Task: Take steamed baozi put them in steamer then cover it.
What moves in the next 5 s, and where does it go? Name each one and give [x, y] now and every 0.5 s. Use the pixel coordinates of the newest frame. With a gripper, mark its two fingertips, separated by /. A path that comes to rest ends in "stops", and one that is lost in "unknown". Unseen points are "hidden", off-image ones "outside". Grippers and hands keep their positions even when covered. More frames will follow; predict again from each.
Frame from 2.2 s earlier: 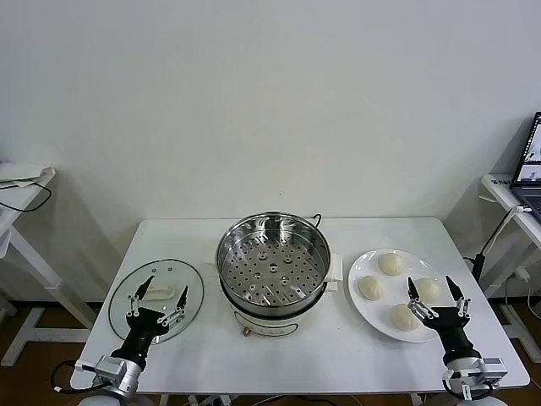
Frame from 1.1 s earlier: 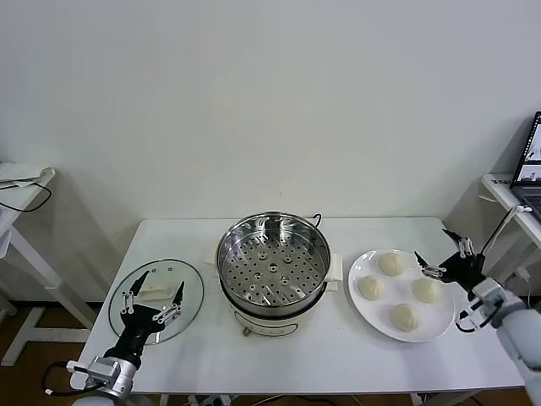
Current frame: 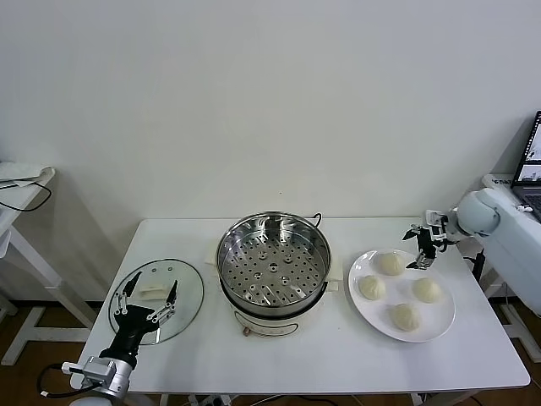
white baozi: [391, 264] [391, 264] [391, 264] [391, 264] [390, 264] [389, 249] [368, 224] [324, 217] [292, 225] [277, 235] [277, 239]
robot's left gripper: [146, 284]/[183, 292] [143, 286]/[180, 294] [143, 285]/[181, 293] [144, 285]/[182, 293] [144, 284]/[182, 292] [144, 283]/[182, 292] [142, 283]/[180, 292] [132, 282]/[171, 290] [123, 282]/[162, 290] stops
robot's right gripper: [411, 248]/[412, 275] [403, 256]/[406, 282] [401, 259]/[405, 284] [400, 261]/[403, 285] [399, 262]/[402, 284] [400, 240]/[407, 262] [355, 209]/[376, 230] [306, 215]/[334, 227] [277, 228]/[304, 236] [269, 238]/[294, 245] [270, 242]/[294, 249]

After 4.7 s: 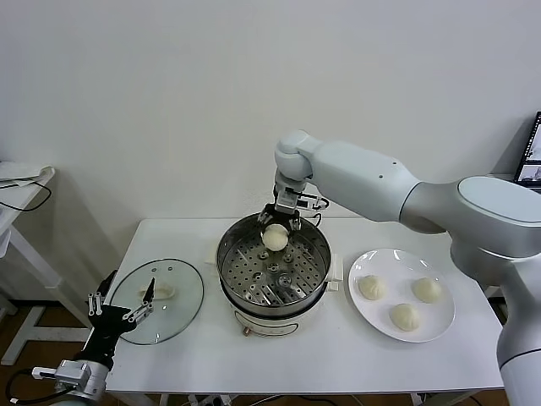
white baozi: [371, 288] [371, 288] [371, 288] [371, 288] [371, 288] [371, 288] [371, 288] [371, 287] [370, 287] [373, 284] [379, 270]
robot's left gripper: [121, 283]/[160, 290] [121, 282]/[160, 289] [120, 283]/[160, 290] [124, 284]/[164, 291] [129, 283]/[169, 291] [130, 283]/[169, 291] [131, 284]/[170, 292] stops
robot's right gripper: [269, 240]/[293, 247] [269, 242]/[297, 250] [279, 225]/[309, 238] [342, 220]/[365, 245] [380, 251]/[391, 279] [384, 270]/[389, 297] [383, 278]/[387, 306] [379, 279]/[383, 306] [377, 281]/[380, 305] [381, 281]/[384, 304] [390, 260]/[393, 283]

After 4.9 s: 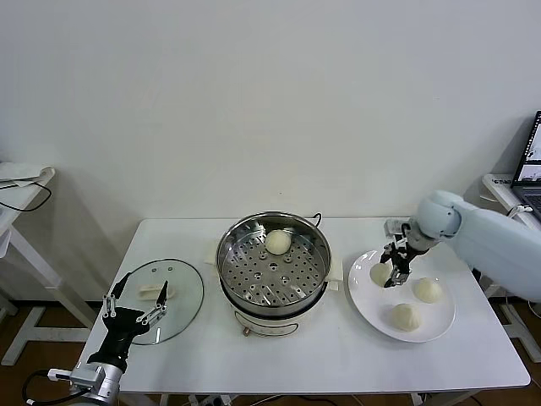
white baozi: [383, 274] [365, 252] [327, 242] [283, 246] [259, 252] [245, 258] [244, 264] stops
robot's left gripper: [135, 285]/[173, 293] [136, 284]/[175, 292] [129, 280]/[169, 288] [121, 278]/[162, 286] [117, 280]/[158, 288] [115, 280]/[156, 288] [114, 281]/[155, 289] [119, 281]/[160, 289] [129, 282]/[170, 291] [133, 283]/[174, 292] [137, 284]/[177, 293]
robot's right gripper: [389, 265]/[392, 288] [375, 239]/[379, 265] [326, 231]/[328, 258] [279, 241]/[282, 267] [257, 246]/[259, 270] [249, 254]/[250, 277] [253, 249]/[255, 278] [319, 233]/[325, 263] [393, 267]/[404, 298] [413, 299]/[424, 330] [414, 306]/[422, 337]

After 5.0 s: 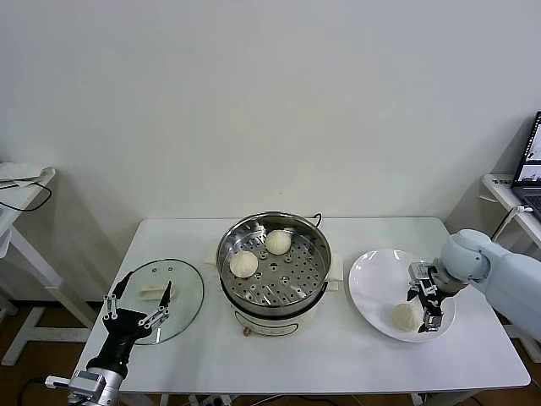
white baozi: [406, 317] [406, 317] [403, 289] [400, 261] [373, 246] [331, 241] [288, 236] [283, 253] [277, 271] [271, 288] [271, 291]
robot's left gripper: [137, 284]/[177, 293] [138, 283]/[178, 293] [140, 284]/[180, 294] [141, 284]/[180, 294] [138, 284]/[178, 294] [132, 284]/[172, 294] [128, 286]/[167, 294] stops
robot's right gripper: [414, 306]/[422, 337] [410, 309]/[416, 337] [410, 307]/[416, 332] [405, 262]/[413, 288] [370, 209]/[388, 234] [308, 213]/[337, 227] [275, 242]/[304, 249] [264, 267]/[293, 271] [261, 283]/[290, 287] [261, 291]/[290, 294] [259, 293]/[294, 297]

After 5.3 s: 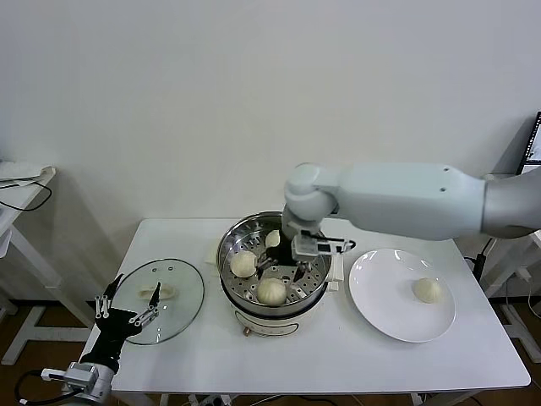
white baozi: [428, 290] [428, 290] [428, 290] [428, 290] [428, 290] [428, 290] [428, 290] [427, 289] [427, 288] [419, 279] [398, 258]
robot's left gripper: [128, 286]/[166, 294] [135, 285]/[173, 294] [141, 285]/[179, 295] [142, 284]/[180, 294] [141, 284]/[180, 294] [141, 284]/[179, 294] [141, 285]/[179, 295] [142, 286]/[180, 295] [142, 285]/[180, 295] [142, 283]/[180, 293] [140, 281]/[179, 291]
robot's right gripper: [266, 279]/[301, 284] [325, 244]/[357, 264] [399, 256]/[416, 287] [430, 272]/[440, 303] [440, 277]/[445, 306] [436, 279]/[441, 307] [433, 282]/[438, 310] [431, 285]/[436, 310] [431, 285]/[435, 309] [433, 274]/[438, 298] [412, 247]/[417, 273]

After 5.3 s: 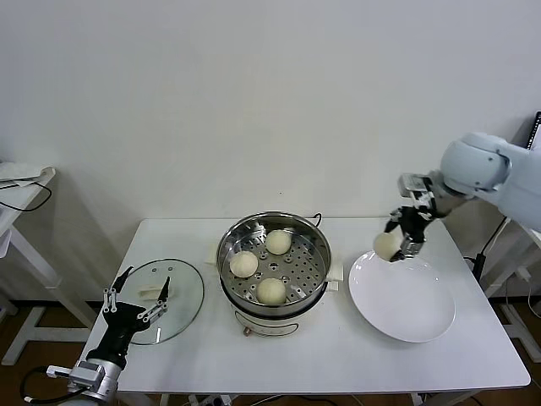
white baozi: [387, 246] [338, 244] [307, 250] [302, 260] [303, 265] stops
robot's left gripper: [136, 279]/[175, 289] [132, 278]/[171, 287] [128, 278]/[167, 287] [127, 278]/[166, 287] [127, 279]/[166, 287] [128, 280]/[167, 288] [127, 280]/[167, 289] [129, 279]/[169, 288] [123, 271]/[163, 278] [124, 267]/[165, 273] [128, 272]/[168, 282]
robot's right gripper: [389, 239]/[394, 266] [338, 235]/[344, 262] [305, 244]/[312, 269] [304, 255]/[311, 279] [305, 260]/[312, 283] [301, 257]/[309, 285] [310, 240]/[317, 269] [336, 205]/[332, 235] [378, 169]/[354, 191] [429, 203]/[395, 209] [446, 249]/[409, 247]

